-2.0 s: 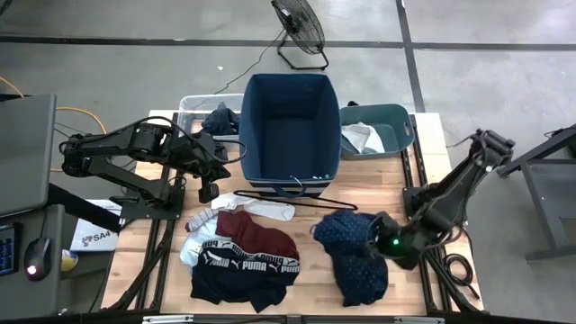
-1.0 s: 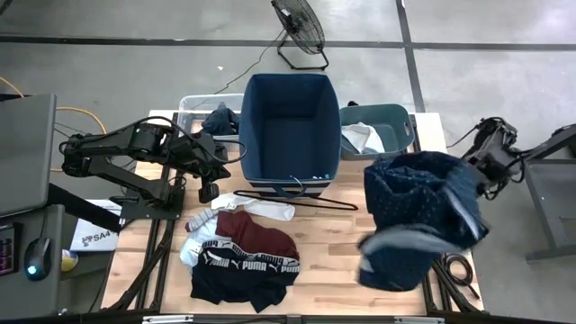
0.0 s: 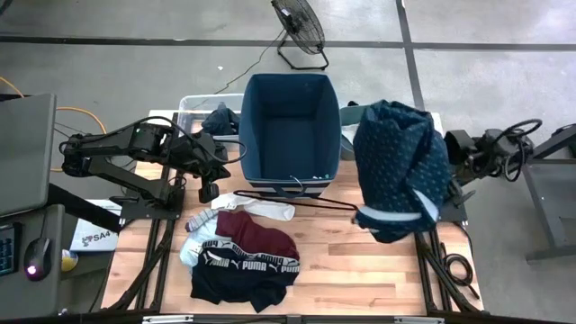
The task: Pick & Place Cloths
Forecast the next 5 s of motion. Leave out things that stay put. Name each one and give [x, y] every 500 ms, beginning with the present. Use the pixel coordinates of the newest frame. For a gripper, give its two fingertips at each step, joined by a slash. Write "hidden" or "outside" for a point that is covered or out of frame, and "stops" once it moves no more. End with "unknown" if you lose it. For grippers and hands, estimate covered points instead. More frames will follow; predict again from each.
navy dotted shorts: [401, 169] [339, 140] [302, 119] [296, 118] [293, 129] [291, 137] [290, 145] stops
robot's right gripper: [395, 163]/[393, 159] [336, 131]/[336, 128] [298, 106]/[299, 104] [297, 113]/[299, 111] [299, 123]/[302, 118] [300, 126]/[305, 118] [314, 136]/[319, 127] [335, 154]/[341, 144] [340, 185]/[347, 175] [345, 204]/[352, 195] [345, 207]/[353, 197]

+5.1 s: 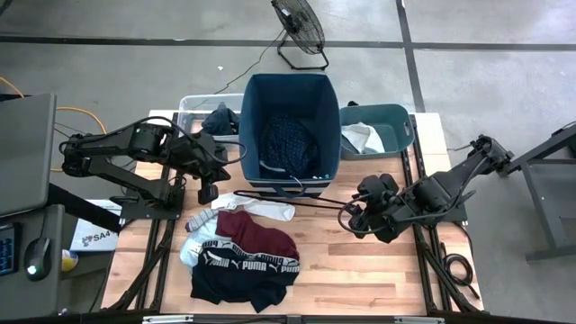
white and grey sock: [214, 210] [214, 210] [214, 210] [214, 210] [214, 210] [214, 210] [214, 210] [214, 210] [220, 205] [251, 203] [279, 196]
robot's left gripper: [230, 177]/[230, 177] [228, 176]/[228, 177] [209, 179]/[210, 181] [204, 180]/[212, 193] [198, 199]/[206, 211] [195, 207]/[204, 218] [200, 216]/[206, 223] [202, 220]/[202, 220] [212, 210]/[212, 210] [245, 209]/[245, 209] [273, 201]/[273, 201]
robot's right gripper: [345, 207]/[353, 197] [345, 207]/[353, 197] [345, 206]/[353, 196] [345, 207]/[352, 197] [345, 206]/[352, 197] [345, 207]/[352, 197] [345, 207]/[352, 197] [345, 207]/[352, 197] [344, 207]/[351, 197] [330, 209]/[335, 197] [315, 200]/[319, 184]

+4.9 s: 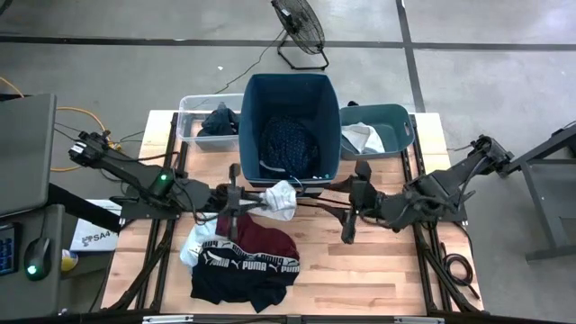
white and grey sock: [276, 199] [292, 183] [291, 179] [290, 181] [288, 181] [288, 179] [311, 157] [349, 134] [358, 137] [363, 138] [365, 140]
robot's left gripper: [268, 202]/[268, 202] [283, 188]/[283, 189] [285, 183]/[285, 183] [285, 182]/[285, 182] [284, 182]/[284, 182] [284, 180]/[285, 185] [271, 157]/[276, 173] stops
robot's right gripper: [318, 203]/[322, 188] [304, 203]/[308, 184] [283, 190]/[292, 168] [280, 189]/[287, 173] [282, 185]/[286, 177] [284, 180]/[285, 179] [310, 154]/[310, 154] [353, 123]/[353, 123] [378, 125]/[378, 125] [378, 121]/[378, 121] [377, 120]/[381, 120]

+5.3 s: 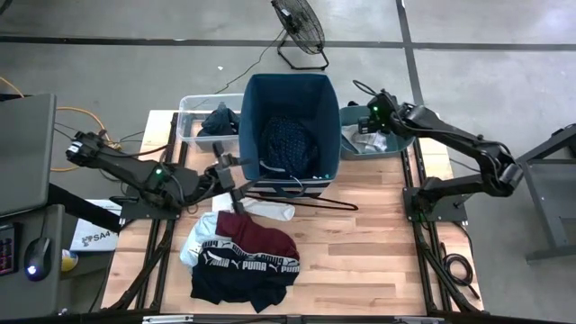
dark Puma boxer briefs: [243, 275] [243, 275] [243, 275] [243, 275] [243, 275] [243, 275] [243, 275] [245, 275] [249, 267] [256, 232] [240, 176]
robot's left gripper: [260, 159]/[265, 174] [241, 188]/[244, 204] [223, 228]/[221, 242] [209, 244]/[206, 257] [207, 245]/[201, 258] [210, 248]/[204, 260] [207, 254]/[207, 255] [216, 262]/[216, 262] [237, 254]/[237, 254] [245, 208]/[245, 208] [202, 119]/[202, 119]
robot's right gripper: [372, 123]/[383, 121] [364, 129]/[376, 128] [359, 144]/[369, 140] [355, 159]/[364, 153] [354, 166]/[362, 160] stops

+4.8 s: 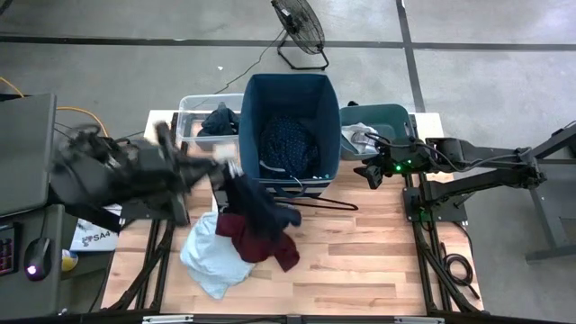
dark Puma boxer briefs: [250, 200] [226, 139] [213, 100] [202, 76] [205, 79] [208, 95] [213, 108] [214, 116] stops
robot's left gripper: [225, 160]/[225, 160] [188, 73]/[188, 73] [177, 19]/[177, 19] [164, 5]/[164, 5] [169, 16]/[169, 16] [187, 42]/[187, 42] [205, 85]/[205, 85] [211, 117]/[211, 117] [213, 124]/[213, 124] [212, 117]/[218, 118] [214, 108]/[224, 109]
robot's right gripper: [354, 170]/[361, 163] [354, 170]/[361, 163] [353, 170]/[361, 163] [348, 175]/[351, 164] [349, 181]/[350, 168] stops

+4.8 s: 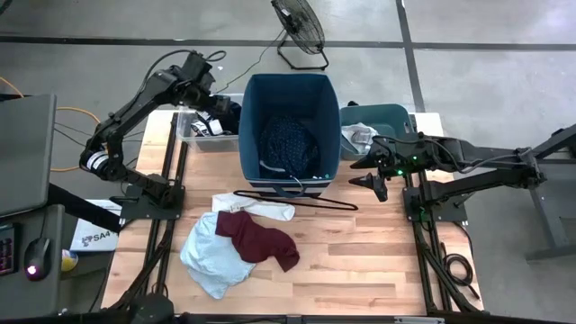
robot's left gripper: [209, 106]/[221, 108] [225, 104]/[227, 104] [222, 118]/[222, 118] [222, 124]/[223, 124] [212, 110]/[220, 112] [212, 135]/[218, 137] [222, 167]/[229, 171] [237, 207]/[244, 212] [247, 223]/[253, 228] stops

